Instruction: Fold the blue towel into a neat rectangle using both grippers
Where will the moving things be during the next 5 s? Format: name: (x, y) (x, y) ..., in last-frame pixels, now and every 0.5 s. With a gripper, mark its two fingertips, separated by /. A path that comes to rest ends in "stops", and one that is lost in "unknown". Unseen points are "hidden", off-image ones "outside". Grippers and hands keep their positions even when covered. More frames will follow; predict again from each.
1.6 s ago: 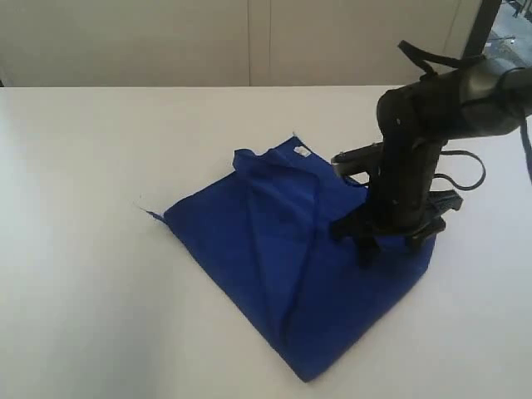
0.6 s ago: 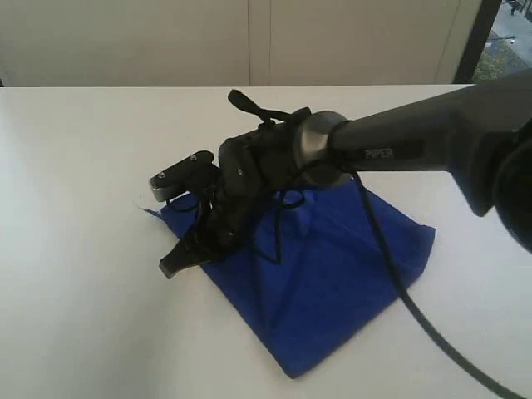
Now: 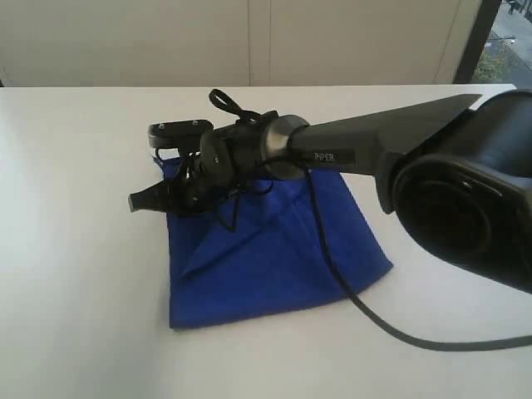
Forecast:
blue towel: (268, 239) (265, 229) (263, 220) stops
robot's left gripper: outside outside outside outside outside outside outside outside (181, 153)/(184, 154) (264, 145)/(267, 146) (309, 162)/(313, 163)
robot's right gripper: (179, 215)/(179, 215) (187, 192)/(188, 192) (187, 186)/(187, 186) (214, 152)/(214, 152) (338, 176)/(338, 176) (355, 194)/(355, 194) (373, 188)/(373, 188) (378, 168)/(378, 168) (415, 175)/(415, 175) (427, 172)/(427, 172) (429, 167)/(429, 167)

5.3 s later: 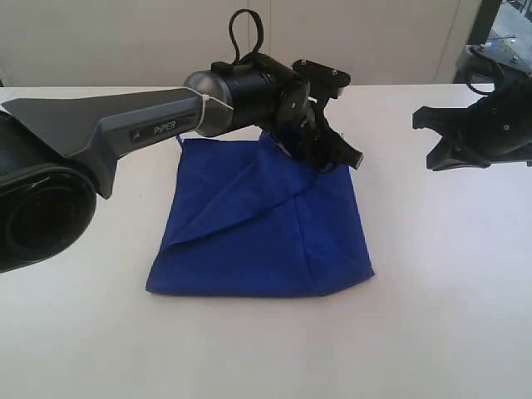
robot's left gripper: (307, 148)/(336, 157) (305, 160)/(332, 171) (311, 163)/(314, 164) (306, 162)/(321, 166) (306, 169)/(331, 175) (314, 175)/(317, 176) (305, 150)/(308, 151) (322, 177)/(326, 178) (309, 164)/(333, 170) (311, 173)/(327, 177) (315, 173)/(320, 175)

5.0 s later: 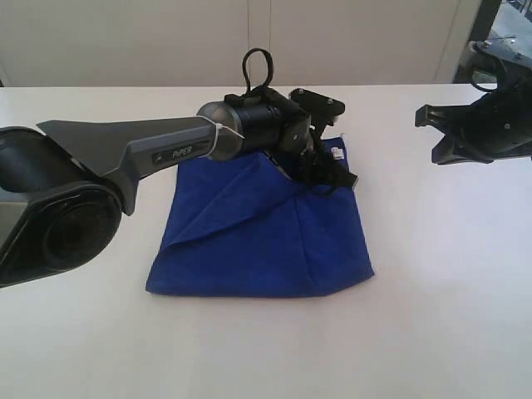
robot's left gripper: (315, 173)/(320, 175) (312, 164)/(315, 165) (306, 148)/(309, 149) (305, 169)/(327, 175) (308, 176)/(331, 182) (315, 178)/(318, 179) (313, 176)/(316, 177) (309, 176)/(324, 181) (303, 173)/(321, 179) (309, 174)/(311, 175) (280, 141)/(282, 142)
robot's right gripper: (436, 157)/(436, 157) (436, 157)/(436, 157) (436, 157)/(436, 157) (436, 157)/(436, 157) (436, 157)/(436, 157) (436, 157)/(436, 157) (433, 160)/(433, 160) (399, 162)/(399, 162) stops

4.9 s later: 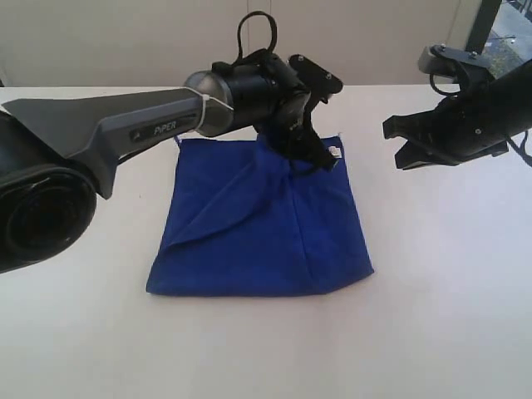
blue towel: (262, 219) (261, 217) (260, 215) (258, 217) (258, 217) (258, 217) (258, 216) (258, 216) (264, 218) (275, 242) (282, 255)
robot's left gripper: (292, 144)/(295, 145) (209, 115)/(211, 116) (181, 116)/(183, 118) (134, 135)/(136, 137) (144, 141)/(146, 142) (153, 141)/(156, 143) (154, 142)/(156, 143) (164, 130)/(167, 131) (164, 161)/(167, 163) (126, 214)/(129, 217) (116, 160)/(120, 163)
robot's right gripper: (399, 162)/(399, 162) (393, 160)/(394, 160) (344, 137)/(344, 137) (317, 132)/(317, 132) (275, 123)/(287, 132) (273, 134)/(283, 145) (285, 131)/(285, 132) (331, 121)/(332, 121) (369, 147)/(370, 147) (456, 199)/(457, 198) (436, 188)/(437, 188)

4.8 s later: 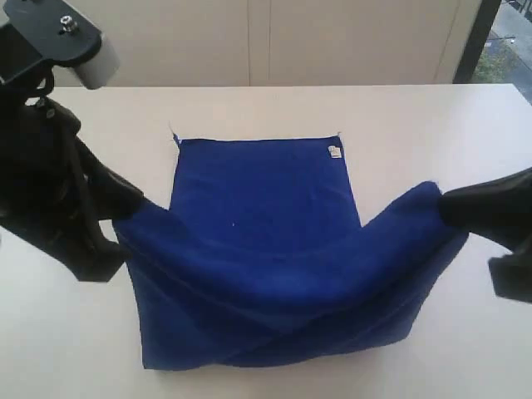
blue towel: (282, 260) (283, 248) (283, 235) (276, 220) (273, 207) (274, 195) (268, 174) (269, 174) (266, 175) stops
robot's left gripper: (127, 194)/(131, 197) (125, 134)/(129, 137) (137, 120)/(141, 122) (129, 99)/(133, 101) (131, 94)/(135, 96) (143, 75)/(146, 77) (133, 52)/(136, 54) (141, 48)/(144, 49) (139, 50)/(143, 52) (138, 43)/(141, 44) (142, 51)/(145, 53)
robot's right gripper: (444, 208)/(444, 207) (427, 175)/(428, 175) (424, 160)/(425, 160) (414, 132)/(414, 132) (407, 112)/(408, 112) (399, 95)/(400, 95) (393, 88)/(394, 88) (396, 74)/(397, 74) (393, 84)/(394, 83) (388, 81)/(389, 81) (385, 86)/(386, 86)

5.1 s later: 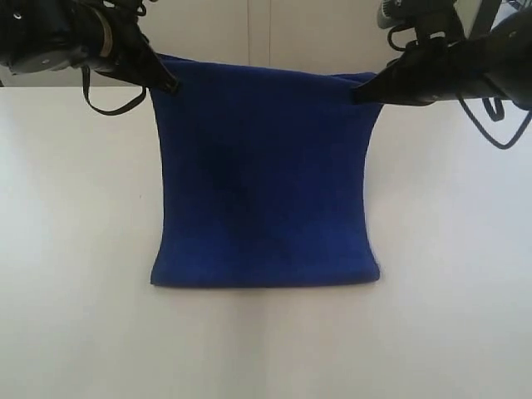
blue towel: (264, 175) (267, 187) (268, 194) (266, 195) (265, 196) (266, 199) (266, 202) (267, 206) (267, 210) stops
robot's left gripper: (141, 51)/(144, 53) (154, 72)/(157, 73) (162, 87)/(165, 89) (170, 100)/(172, 102) (159, 93)/(162, 94) (169, 106)/(172, 108) (142, 101)/(170, 120) (104, 96)/(110, 97) (151, 181)/(153, 182) (154, 161)/(158, 162) (160, 118)/(162, 117)
robot's right gripper: (385, 85)/(386, 85) (386, 93)/(387, 93) (382, 107)/(383, 106) (375, 117)/(376, 117) (361, 116)/(362, 115) (365, 110)/(366, 110) (356, 112)/(382, 103) (333, 112)/(337, 110) (378, 187)/(378, 187) (400, 232)/(400, 232) (408, 212)/(408, 212)

